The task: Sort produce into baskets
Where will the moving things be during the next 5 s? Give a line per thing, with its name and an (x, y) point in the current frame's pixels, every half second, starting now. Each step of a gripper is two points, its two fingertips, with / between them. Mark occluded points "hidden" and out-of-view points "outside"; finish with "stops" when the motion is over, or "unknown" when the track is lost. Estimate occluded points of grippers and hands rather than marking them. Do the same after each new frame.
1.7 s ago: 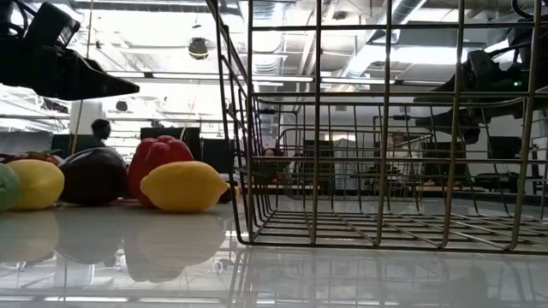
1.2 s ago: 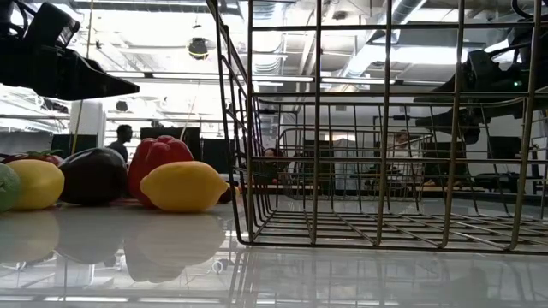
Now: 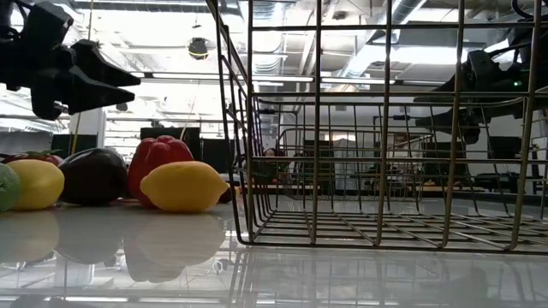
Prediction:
orange fruit: hidden hidden hidden hidden hidden hidden hidden hidden hidden (251, 111) (274, 113)
robot's left gripper: (140, 84)/(134, 99) outside (128, 25)/outside (153, 80)/(156, 65) (159, 128)/(172, 125) (153, 153)/(166, 158) (132, 172)/(143, 183) (132, 179)/(137, 186) (176, 140)/(184, 145) (227, 121)/(236, 121) (276, 115)/(285, 113)
robot's right gripper: (414, 107)/(417, 125) (413, 99)/(416, 118) (413, 97)/(416, 115) (406, 98)/(409, 113) (394, 98)/(394, 114) (396, 84)/(389, 102) (397, 83)/(389, 101) (397, 83)/(389, 102) (384, 62)/(380, 76) (357, 93)/(359, 103) (371, 87)/(371, 98)

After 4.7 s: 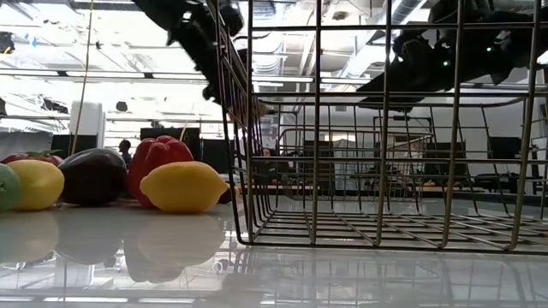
orange fruit: (251, 111) (290, 114) (360, 165) (384, 183) stops
orange carrot: hidden hidden hidden hidden hidden hidden (224, 137) (287, 108) (322, 130) (331, 190) (331, 190)
robot's left gripper: (248, 118)/(257, 117) (296, 113)/(306, 109) (276, 109)/(286, 105) (222, 157)/(225, 158) (203, 178)/(203, 182) (186, 192)/(184, 195) (202, 150)/(202, 153) (281, 117)/(283, 119) (301, 120)/(307, 120) (251, 125)/(250, 120) (215, 174)/(219, 172)
robot's right gripper: (360, 92)/(361, 103) (373, 82)/(372, 93) (379, 80)/(375, 92) (382, 79)/(377, 91) (382, 79)/(377, 92) (382, 79)/(377, 92) (382, 79)/(377, 92) (379, 71)/(375, 85) (381, 75)/(376, 89) (384, 77)/(378, 91) (385, 71)/(377, 85)

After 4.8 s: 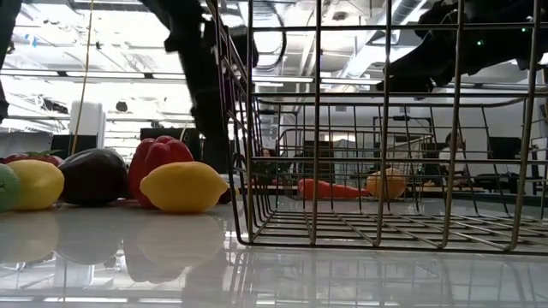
orange carrot: (331, 190) (331, 190) (331, 190) (331, 190) (333, 190) (339, 190) (345, 189) stops
yellow corn cob: (224, 193) (224, 193) (248, 157) (272, 121) (295, 100) (317, 140) (338, 179) (342, 187) stops
robot's left gripper: (222, 163)/(224, 161) (209, 188)/(213, 188) (200, 193)/(202, 195) (234, 144)/(237, 147) (301, 93)/(308, 92) (279, 94)/(286, 88) (208, 131)/(211, 123) (203, 174)/(206, 169) (195, 190)/(196, 191) (222, 149)/(225, 152) (292, 64)/(298, 64)

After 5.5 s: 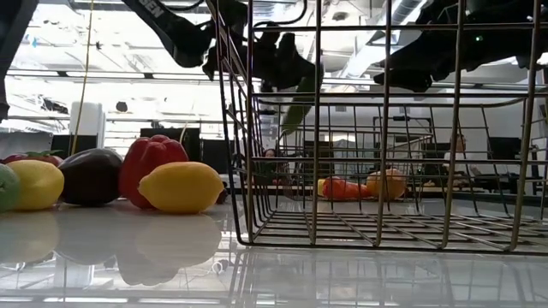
green cucumber: (301, 101) (319, 170) (316, 186) stops
small dark red chili: (213, 194) (213, 194) (213, 194) (213, 194) (213, 193) (215, 188) (226, 172) (277, 115) hidden hidden hidden
robot's left gripper: (314, 78)/(321, 71) (281, 87)/(288, 80) (229, 140)/(240, 133) (217, 179)/(234, 176) (206, 190)/(218, 197) (217, 190)/(220, 192) (222, 173)/(222, 173) (277, 101)/(277, 101) (303, 115)/(309, 114) (226, 118)/(234, 116) (135, 167)/(148, 168)

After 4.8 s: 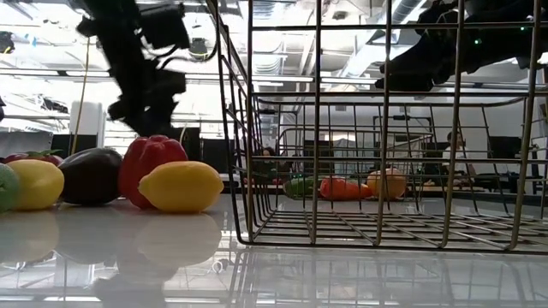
long red pepper: hidden hidden hidden (264, 128) (288, 154) (312, 180) (317, 186) stops
red bell pepper: (154, 172) (154, 172) (154, 172) (154, 172) (154, 172) (154, 172) (154, 172) (154, 172) (174, 158) (223, 123) (261, 124)
robot's left gripper: (156, 153)/(167, 152) (121, 187)/(133, 193) (197, 163)/(202, 164) (306, 122)/(311, 120) (310, 144)/(319, 142) (258, 95)/(263, 87) (197, 98)/(191, 86) (177, 147)/(141, 162) (170, 164)/(145, 178) (222, 132)/(214, 146) (285, 93)/(291, 102)
robot's right gripper: (381, 72)/(377, 85) (381, 72)/(377, 85) (381, 72)/(376, 85) (381, 71)/(376, 84) (382, 72)/(377, 86) (382, 74)/(377, 87) (379, 77)/(375, 90) (373, 87)/(369, 99) (372, 86)/(369, 98) (384, 81)/(380, 93) (392, 77)/(388, 89)

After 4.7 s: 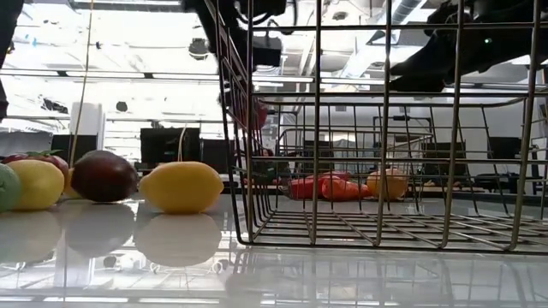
red bell pepper: (247, 110) (273, 136) (300, 163) (309, 172) stops
dark purple eggplant: (104, 176) (103, 177) (102, 177) (102, 177) (100, 177) (99, 176) (99, 176) (99, 176) (137, 147) (218, 87) (293, 32)
robot's left gripper: (253, 101)/(252, 115) (294, 95)/(304, 99) (280, 83)/(287, 83) (214, 100)/(221, 97) (169, 116)/(175, 104) (115, 126)/(122, 127) (81, 128)/(93, 133) (96, 173)/(106, 180) (108, 183)/(116, 190) (224, 88)/(233, 77) (302, 60)/(305, 15)
robot's right gripper: (391, 74)/(387, 87) (393, 77)/(389, 90) (393, 77)/(389, 90) (392, 72)/(387, 86) (385, 82)/(381, 95) (377, 92)/(373, 103) (377, 91)/(373, 102) (378, 86)/(373, 98) (378, 87)/(373, 99) (380, 96)/(377, 106) (397, 82)/(395, 95)

